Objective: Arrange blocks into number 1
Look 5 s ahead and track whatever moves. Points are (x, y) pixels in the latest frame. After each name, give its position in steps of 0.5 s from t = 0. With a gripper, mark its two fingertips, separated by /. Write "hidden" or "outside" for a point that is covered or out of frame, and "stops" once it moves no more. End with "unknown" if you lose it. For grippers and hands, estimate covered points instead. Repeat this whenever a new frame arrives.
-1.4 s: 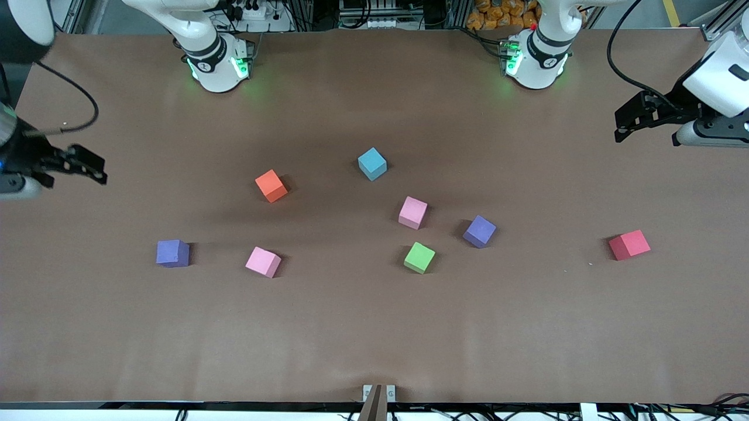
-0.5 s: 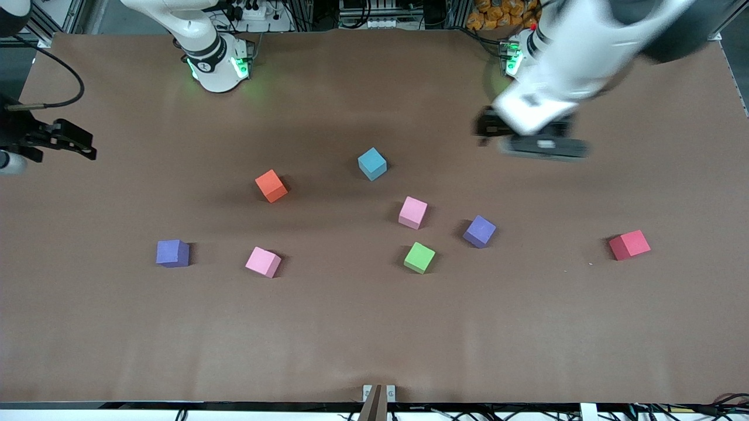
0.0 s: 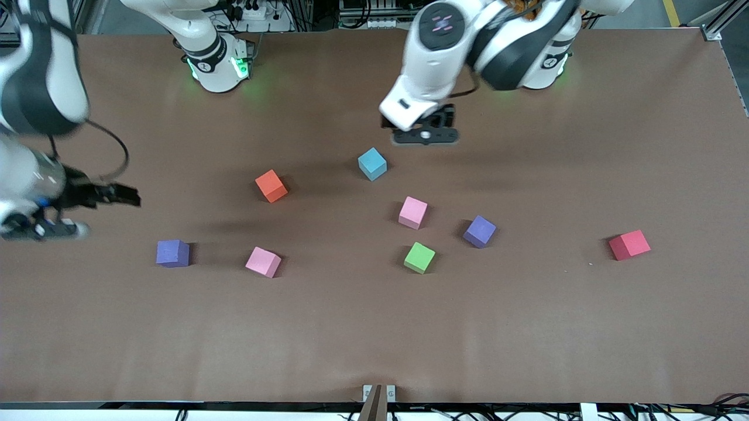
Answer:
cyan block: (372, 164) (372, 164) (372, 164) (372, 164) (372, 164) (366, 149) (360, 127) (363, 118) stops
purple block: (173, 253) (173, 253) (173, 253) (173, 253) (173, 253) (171, 255) (170, 252) (184, 234) (215, 214) (260, 197) (310, 178)
robot's left gripper: (393, 132)/(431, 131) (362, 139)/(392, 129) (361, 152)/(389, 140) (361, 162)/(387, 149) (362, 165)/(387, 153) (357, 153)/(374, 147) (349, 115)/(366, 115) (355, 113)/(370, 113) (345, 129)/(373, 125) (384, 171)/(416, 172) (398, 188)/(427, 201)
robot's right gripper: (98, 206)/(138, 204) (120, 237)/(153, 239) (134, 242)/(166, 244) (145, 247)/(176, 249) (151, 251)/(182, 252) (162, 253)/(180, 254) (152, 254)/(171, 255) (173, 230)/(192, 232) (207, 210)/(225, 212) (249, 195)/(267, 196) (302, 174)/(320, 176)

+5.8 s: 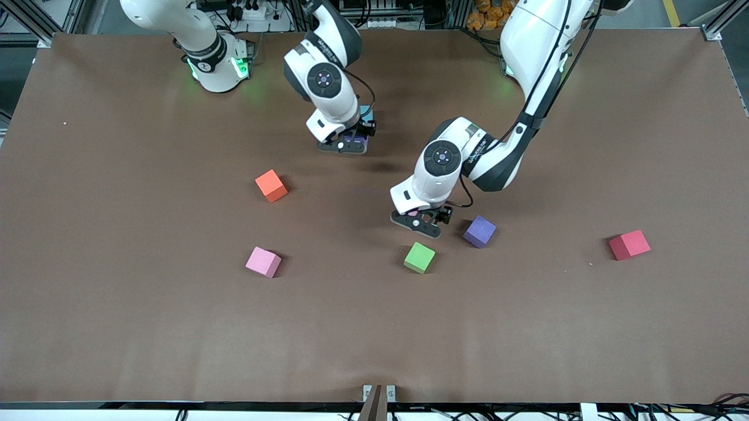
pink block: (412, 213) (412, 213) (412, 213) (412, 213) (412, 210) (408, 198) (378, 175) (370, 166) (363, 157) (359, 152) (359, 151)
robot's left gripper: (406, 209)/(434, 220) (402, 209)/(432, 220) (399, 207)/(429, 216) (400, 206)/(427, 214) (400, 210)/(419, 214) (393, 194)/(413, 197) (366, 167)/(386, 168) (357, 158)/(375, 159) (353, 151)/(371, 152) stops
robot's right gripper: (347, 135)/(365, 136) (354, 129)/(371, 130) (354, 129)/(370, 130) (349, 128)/(371, 130) (335, 131)/(364, 134) (277, 166)/(306, 175) (246, 169)/(269, 186) (248, 177)/(267, 198) (251, 178)/(270, 199) (254, 176)/(274, 196) (256, 173)/(276, 192)

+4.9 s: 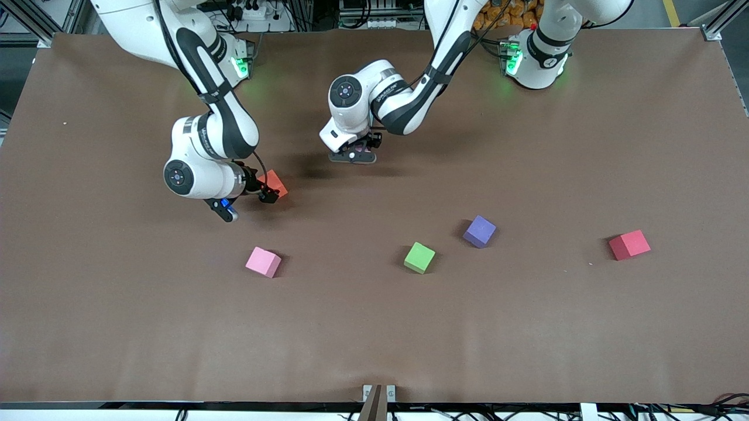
orange block: (272, 186) (271, 186) (271, 185) (279, 186) (304, 190) (330, 190) (349, 186) (360, 178) (363, 172) stops
green block: (419, 257) (419, 257) (419, 257) (419, 257) (419, 257) (419, 257) (419, 257) (419, 257) (435, 264) (467, 267) (504, 254)
robot's left gripper: (350, 147)/(368, 148) (342, 154)/(371, 154) (369, 186)/(403, 187) (429, 217)/(461, 231) (427, 234)/(458, 248) (416, 247)/(446, 260) (404, 247)/(434, 259) (404, 255)/(433, 266) (419, 271)/(439, 277) (458, 272)/(480, 277) (498, 256)/(522, 260)
robot's right gripper: (256, 173)/(276, 192) (255, 175)/(275, 193) (258, 180)/(274, 194) (266, 185)/(280, 196) (290, 191)/(308, 195) (319, 195)/(338, 195) (337, 190)/(356, 189) (351, 180)/(369, 178) (352, 175)/(370, 173) (350, 173)/(373, 169) (328, 182)/(359, 180)

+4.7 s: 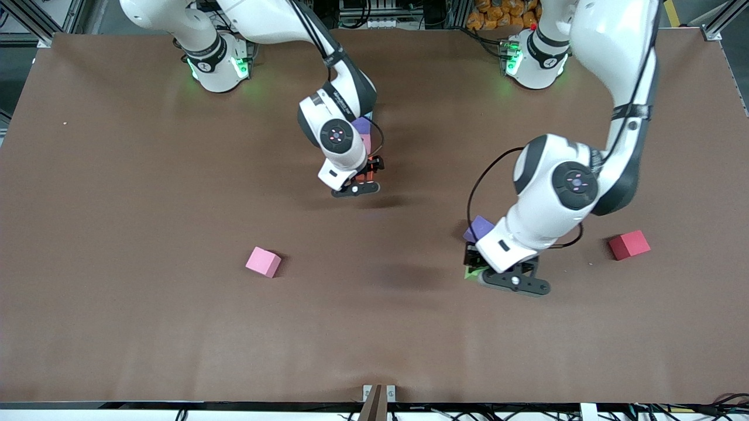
green block: (479, 265) (515, 249) (508, 233) (469, 213) hidden hidden hidden hidden hidden hidden hidden
robot's left gripper: (471, 270)/(494, 275) (509, 253)/(533, 256) (507, 240)/(531, 242) (460, 219)/(483, 218) (425, 199)/(447, 198) (392, 190)/(413, 191) (373, 197)/(393, 199) (358, 200)/(377, 201) (347, 190)/(366, 193) stops
robot's right gripper: (345, 174)/(374, 170) (310, 192)/(341, 192) (230, 228)/(257, 240) (184, 248)/(219, 248) (107, 231)/(148, 229) (49, 187)/(95, 184) (31, 162)/(77, 158) (30, 151)/(79, 148) stops

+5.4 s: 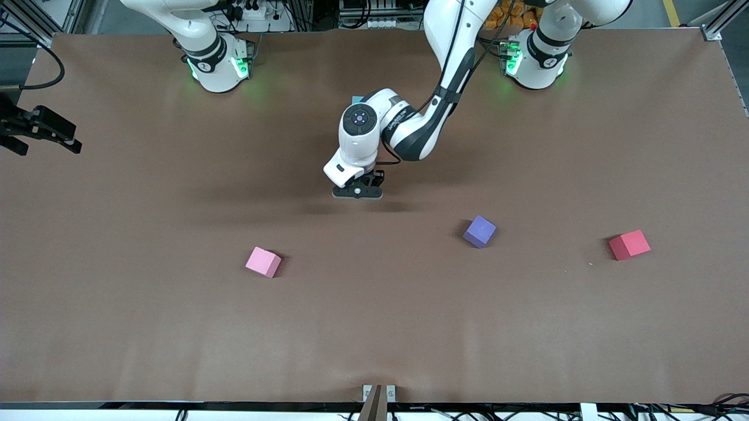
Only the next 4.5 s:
robot's left gripper: (348, 188)/(366, 188) (346, 188)/(369, 188) (348, 199)/(381, 200) (414, 191)/(456, 193) (538, 168)/(585, 165) (591, 143)/(640, 138) (623, 138)/(673, 134) (647, 139)/(698, 136) (644, 140)/(696, 140) (643, 141)/(695, 142)

